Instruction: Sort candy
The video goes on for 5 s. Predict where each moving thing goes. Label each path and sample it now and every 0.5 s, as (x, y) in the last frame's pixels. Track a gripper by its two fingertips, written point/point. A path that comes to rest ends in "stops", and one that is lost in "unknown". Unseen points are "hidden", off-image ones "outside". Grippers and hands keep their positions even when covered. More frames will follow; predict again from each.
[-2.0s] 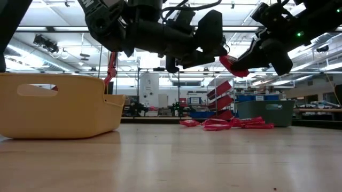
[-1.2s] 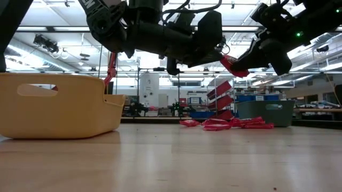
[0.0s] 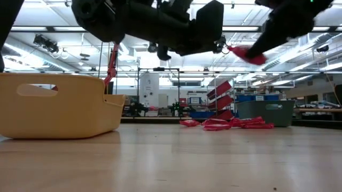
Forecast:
red wrapped candy bar: (247, 55) (324, 26) hidden hidden hidden hidden hidden hidden hidden hidden hidden
robot's left gripper: (214, 47)/(214, 47) (191, 33)/(191, 33) (179, 26)/(179, 26) (179, 23)/(179, 23) (179, 23)/(179, 23) (179, 23)/(179, 23) (179, 23)/(179, 23) (179, 4)/(179, 4) (149, 10)/(149, 10) (137, 1)/(137, 1) (143, 25)/(143, 25)
robot's right gripper: (247, 58)/(247, 58) outside outside outside outside outside outside outside/(341, 48) (230, 52)/(231, 55) (219, 73)/(221, 75) (239, 106)/(239, 105)

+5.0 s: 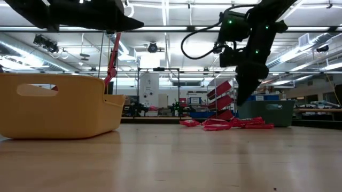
red wrapped candy bar: (247, 122) (247, 122) (247, 122) (247, 122) (252, 114) (275, 68) (327, 36) hidden hidden hidden hidden
robot's left gripper: (143, 25)/(143, 25) (140, 42)/(140, 42) (139, 46)/(140, 46) (139, 48)/(139, 48) (139, 48)/(139, 48) (139, 48)/(139, 48) (139, 47)/(139, 47) (140, 47)/(140, 47) (142, 44)/(142, 44) stops
robot's right gripper: (239, 106)/(239, 105) (240, 118)/(240, 114) (239, 126)/(239, 123) (239, 124)/(239, 123) (240, 119)/(240, 119) (260, 70)/(260, 70) (328, 33)/(328, 33) outside outside outside outside

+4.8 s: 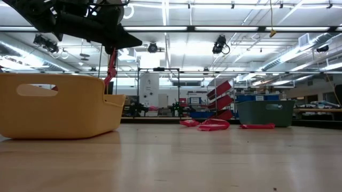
robot's left gripper: (142, 43)/(142, 43) (142, 44)/(142, 44) (141, 45)/(141, 45) (141, 45)/(141, 45) (141, 46)/(141, 46) (141, 46)/(141, 46) (141, 46)/(141, 46) (141, 47)/(141, 47) (141, 47)/(141, 47) (140, 50)/(140, 50) (140, 51)/(140, 51)
robot's right gripper: outside outside outside outside outside (286, 58)/(287, 62) (244, 64)/(246, 66) (237, 77)/(239, 79) (240, 108)/(242, 108) (244, 113)/(244, 113) (248, 119)/(248, 119)

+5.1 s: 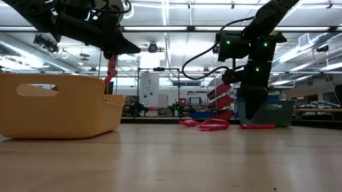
robot's left gripper: (140, 51)/(140, 51) (138, 56)/(138, 56) (138, 56)/(138, 56) (138, 56)/(138, 56) (138, 57)/(138, 57) stops
robot's right gripper: (249, 119)/(249, 119) (254, 126)/(254, 126) (252, 120)/(252, 120) (255, 116)/(251, 115) (259, 126)/(248, 123) (260, 133)/(250, 129) (258, 131)/(254, 130) (257, 130)/(254, 129) (260, 123)/(259, 123) (284, 124)/(283, 124) (280, 119)/(280, 119)

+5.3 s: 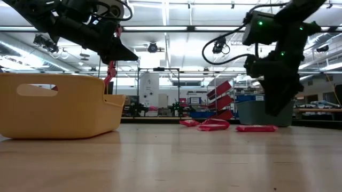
red wrapped candy bar: (256, 129) (254, 129) (251, 129) (250, 129) (251, 129) (251, 129) (251, 129) (246, 129) (237, 129) (232, 129) (233, 129)
robot's left gripper: (137, 59)/(137, 59) (137, 59)/(137, 59) (137, 59)/(137, 59) (138, 59)/(138, 58) (140, 50)/(139, 50) (155, 46)/(155, 46) (161, 56)/(161, 56) (161, 57)/(161, 57) stops
robot's right gripper: (269, 115)/(274, 116) (265, 127)/(274, 130) (263, 133)/(266, 134) (263, 126)/(263, 126) (258, 117)/(258, 117) (261, 118)/(261, 118) (266, 121)/(267, 121) (258, 131)/(258, 131) (234, 109)/(233, 109) (216, 122)/(213, 119) (222, 139)/(219, 135)

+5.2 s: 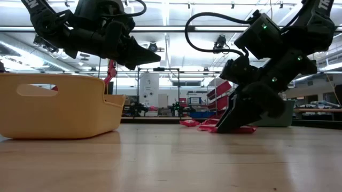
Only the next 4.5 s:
red wrapped candy bar: (233, 130) (232, 130) (235, 130) (235, 130) (225, 116) (214, 102) (204, 88) (216, 100) (231, 97) (204, 71)
robot's left gripper: (160, 59)/(160, 59) (160, 59)/(160, 59) (160, 59)/(160, 59) (158, 62)/(158, 62) (157, 59)/(157, 59) (156, 60)/(155, 59) (159, 63)/(156, 62) (169, 66)/(165, 66) (169, 57)/(165, 55) (169, 53)/(163, 50)
robot's right gripper: (224, 141)/(221, 138) (222, 139)/(220, 137) (223, 135)/(222, 134) (221, 132)/(220, 132) (214, 125)/(214, 125) (198, 105)/(199, 108) (187, 78)/(187, 83) (202, 102)/(202, 104) (205, 82)/(204, 86) (184, 60)/(184, 64)

